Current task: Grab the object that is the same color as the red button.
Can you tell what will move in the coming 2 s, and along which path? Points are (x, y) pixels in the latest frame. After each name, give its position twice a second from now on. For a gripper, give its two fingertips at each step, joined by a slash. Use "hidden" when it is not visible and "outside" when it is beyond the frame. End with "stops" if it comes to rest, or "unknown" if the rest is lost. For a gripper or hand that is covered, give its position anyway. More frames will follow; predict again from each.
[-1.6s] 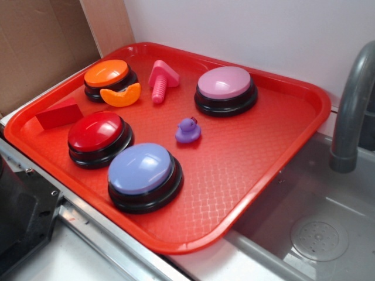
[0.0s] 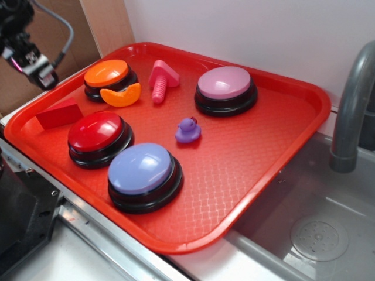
red block: (59, 115) (59, 115) (59, 115) (60, 114) (56, 76)
robot's right gripper: (31, 70)/(52, 84) (42, 102)/(64, 116) (50, 112)/(71, 124) (59, 119)/(71, 125) (56, 87)/(70, 91)

